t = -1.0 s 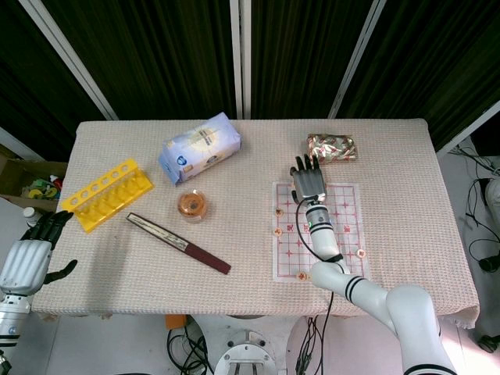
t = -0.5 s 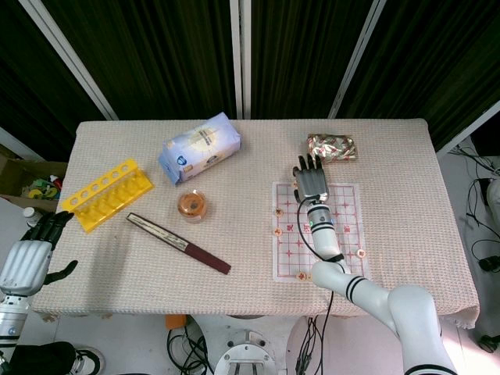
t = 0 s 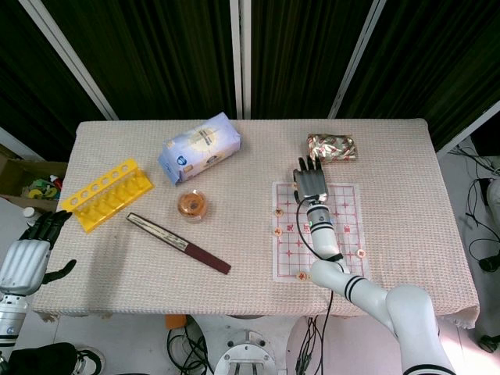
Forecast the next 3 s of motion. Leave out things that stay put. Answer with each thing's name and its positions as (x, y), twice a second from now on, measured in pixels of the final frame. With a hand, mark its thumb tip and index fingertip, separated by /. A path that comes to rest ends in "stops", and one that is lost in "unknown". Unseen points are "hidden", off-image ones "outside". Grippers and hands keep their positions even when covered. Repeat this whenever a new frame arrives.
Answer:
round wooden chess piece: (295, 186) (299, 182) (307, 183) stops
right hand: (297, 188)/(295, 174) (300, 185)/(299, 168) (309, 186)/(309, 168) (309, 187)/(308, 170) (306, 189)/(306, 172) (306, 189)/(305, 170) (317, 196)/(312, 166)

